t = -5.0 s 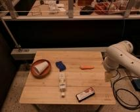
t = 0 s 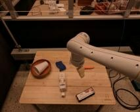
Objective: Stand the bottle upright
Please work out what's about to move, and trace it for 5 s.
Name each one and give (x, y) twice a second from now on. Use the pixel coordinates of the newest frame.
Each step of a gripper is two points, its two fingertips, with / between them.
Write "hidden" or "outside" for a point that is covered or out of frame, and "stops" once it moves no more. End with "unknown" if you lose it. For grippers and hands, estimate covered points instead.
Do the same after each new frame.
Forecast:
robot's right gripper: (83, 77)/(73, 64) (82, 76)/(71, 64) (80, 74)/(69, 63) (79, 73)/(68, 62) (78, 72)/(66, 62) (77, 71)/(65, 61) (77, 70)/(65, 60) (77, 69)/(64, 59) (76, 67)/(63, 58) (75, 66)/(62, 57) (74, 65)/(61, 57)

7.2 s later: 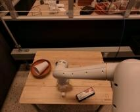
clear plastic bottle with white cap: (63, 84) (63, 82) (60, 76) (66, 71) (73, 69) (78, 73) (77, 75) (75, 76) (74, 77) (73, 78) (74, 79)
robot's right gripper: (72, 87)/(58, 87) (67, 86)/(62, 86) (62, 78)/(61, 78) (65, 70)/(64, 69) (74, 70)/(74, 69) (79, 73)/(79, 72) (78, 72)/(78, 71) (76, 72)/(76, 71) (74, 77)/(74, 72) (75, 84)/(74, 70) (75, 85)/(74, 70)

